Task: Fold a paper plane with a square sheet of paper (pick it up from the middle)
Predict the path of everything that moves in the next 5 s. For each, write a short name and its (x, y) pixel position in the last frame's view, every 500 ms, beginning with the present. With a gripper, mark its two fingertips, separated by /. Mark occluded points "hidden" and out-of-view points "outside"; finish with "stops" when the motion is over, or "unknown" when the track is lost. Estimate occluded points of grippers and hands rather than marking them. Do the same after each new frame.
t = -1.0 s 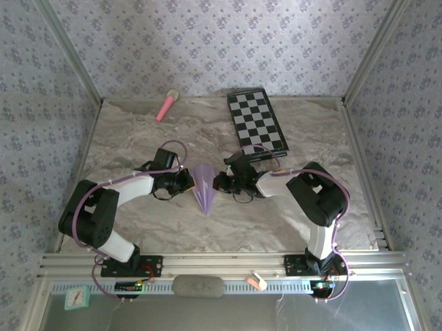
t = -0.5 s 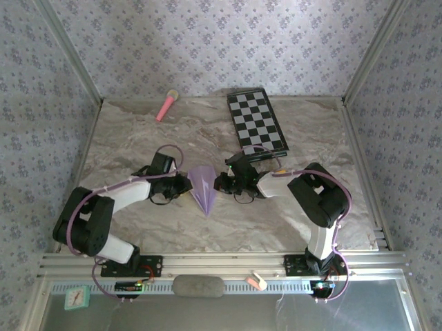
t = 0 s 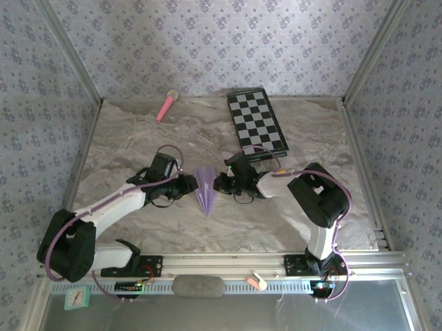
purple paper plane: (205, 187) (205, 187) (206, 188) (207, 189) (206, 188) (206, 188) (206, 170) (208, 159) (208, 154) stops
robot's left gripper: (191, 190)/(197, 186) (198, 197)/(204, 193) (204, 198)/(211, 196) (205, 200)/(212, 198) (203, 197)/(208, 196) (203, 199)/(207, 198) (204, 182)/(205, 182) (208, 160)/(209, 160) (205, 164)/(208, 164) stops
robot's right gripper: (214, 186)/(215, 186) (213, 187)/(214, 187) (213, 187)/(214, 187) (213, 187)/(214, 187) (213, 187)/(213, 187) (212, 187)/(215, 188) (227, 168)/(241, 171) (251, 168)/(269, 172) (255, 165)/(272, 170) stops

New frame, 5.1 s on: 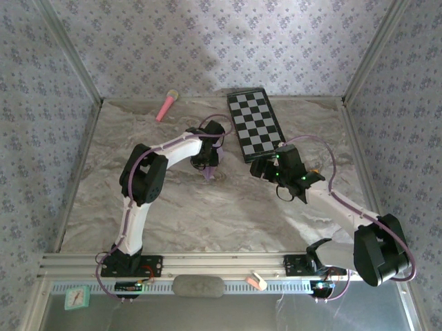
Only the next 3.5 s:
robot's left gripper: (202, 165)/(211, 165) (202, 164)/(211, 164) (201, 156)/(212, 154) (148, 135)/(174, 127) (102, 173)/(126, 162) (111, 169)/(135, 162) (119, 162)/(142, 157) (125, 159)/(148, 157)
robot's right gripper: (254, 167)/(272, 172) (255, 166)/(272, 172) (256, 167)/(274, 172) (270, 144)/(296, 147) (301, 154)/(328, 159) (296, 161)/(321, 163) (294, 159)/(318, 159) (295, 156)/(319, 157)

